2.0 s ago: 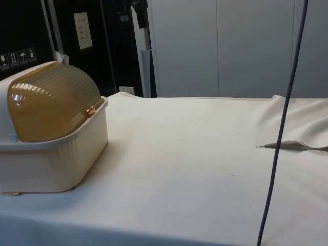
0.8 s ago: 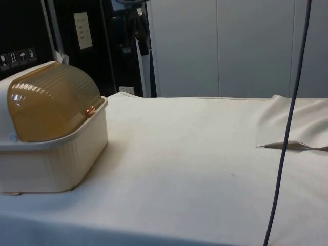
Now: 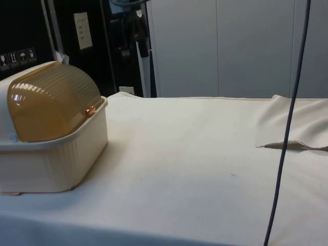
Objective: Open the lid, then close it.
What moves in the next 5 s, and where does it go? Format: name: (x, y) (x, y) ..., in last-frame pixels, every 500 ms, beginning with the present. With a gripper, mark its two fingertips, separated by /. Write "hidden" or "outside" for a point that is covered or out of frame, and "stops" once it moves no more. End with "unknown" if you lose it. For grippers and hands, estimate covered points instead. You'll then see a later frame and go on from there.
black robot gripper: (127, 65)/(145, 56) (127, 67)/(145, 57) (124, 78)/(139, 67) (116, 90)/(130, 78) (110, 96)/(123, 85) (105, 103)/(116, 92) (102, 109)/(113, 96) (98, 110)/(110, 97) (101, 111)/(110, 100) (105, 111)/(107, 108) (102, 110)/(104, 109)

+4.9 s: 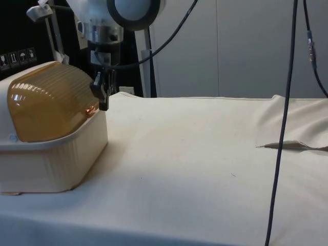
translucent amber lid: (52, 102) (51, 101) (49, 101) (48, 100) (45, 97) (42, 94) (39, 92) (36, 91) (34, 90) stops
black robot gripper: (103, 110)/(105, 109) (99, 111)/(101, 109) (96, 111)/(98, 109) (92, 110)/(94, 108) (87, 99)/(89, 97) (78, 89)/(80, 88) (68, 81)/(70, 80) (58, 75)/(60, 74) (47, 69)/(49, 68) (38, 51)/(40, 50) (35, 32)/(37, 32)

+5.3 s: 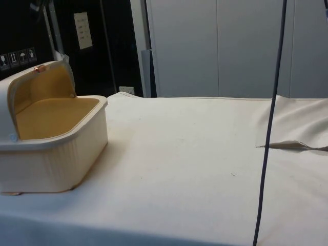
translucent amber lid: (33, 90) (33, 90) (33, 90) (33, 90) (33, 90) (33, 90) (33, 90) (34, 90) (36, 91) (38, 91) (41, 92)
black robot gripper: (32, 22)/(34, 21) (36, 23)/(38, 22) (28, 30)/(37, 26) (19, 37)/(36, 30) (14, 48)/(36, 38) (20, 60)/(30, 55) (26, 65)/(28, 64) (32, 68)/(34, 67) (40, 70)/(42, 69) (49, 73)/(51, 71) (58, 76)/(60, 74)

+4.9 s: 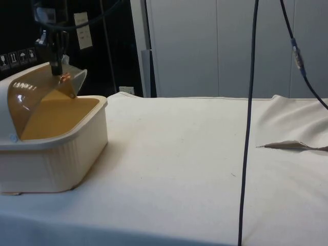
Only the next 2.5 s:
translucent amber lid: (40, 92) (42, 94) (43, 97) (45, 99) (48, 100) (51, 101)
black robot gripper: (56, 75)/(58, 74) (65, 81)/(67, 80) (73, 92)/(75, 90) (84, 97)/(86, 95) (96, 97)/(98, 96) (108, 97)/(110, 96)

